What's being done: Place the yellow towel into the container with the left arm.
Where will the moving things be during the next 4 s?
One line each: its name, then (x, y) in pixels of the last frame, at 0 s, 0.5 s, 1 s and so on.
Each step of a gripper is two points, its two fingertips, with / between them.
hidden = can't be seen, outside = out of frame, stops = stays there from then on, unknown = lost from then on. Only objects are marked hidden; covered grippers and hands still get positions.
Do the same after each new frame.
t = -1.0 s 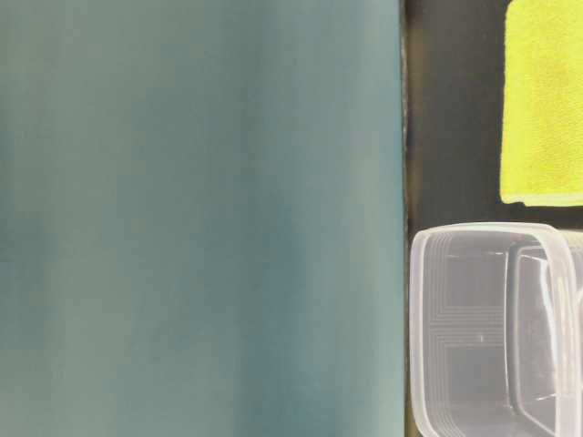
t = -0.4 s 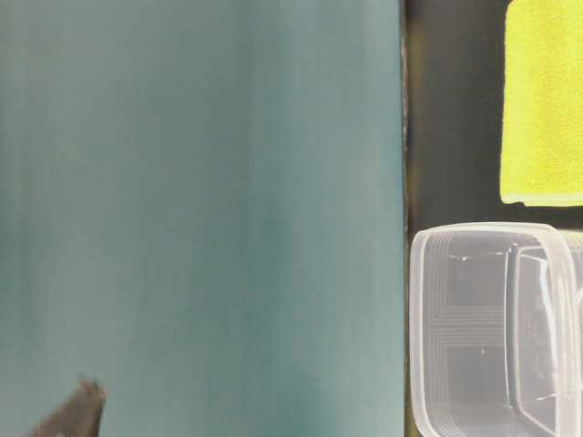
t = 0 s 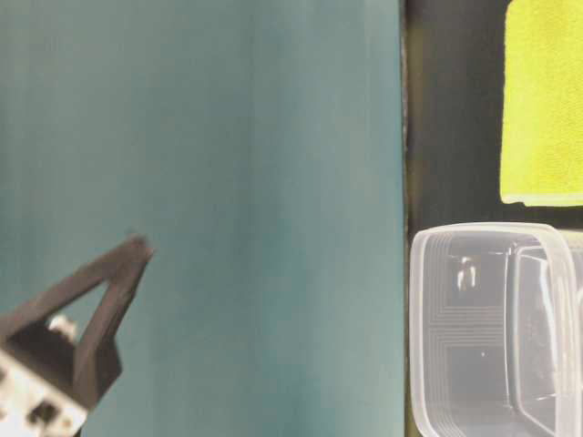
yellow towel: (545, 102) (545, 102) (545, 102) (545, 102) (452, 166) (335, 248) (260, 321) (339, 333) (495, 334)
black robot gripper: (150, 249)/(138, 238) (242, 131)/(240, 108) (513, 43)/(507, 34) outside outside outside (237, 342)/(228, 332) (317, 355)/(303, 345) (323, 371)/(306, 343)

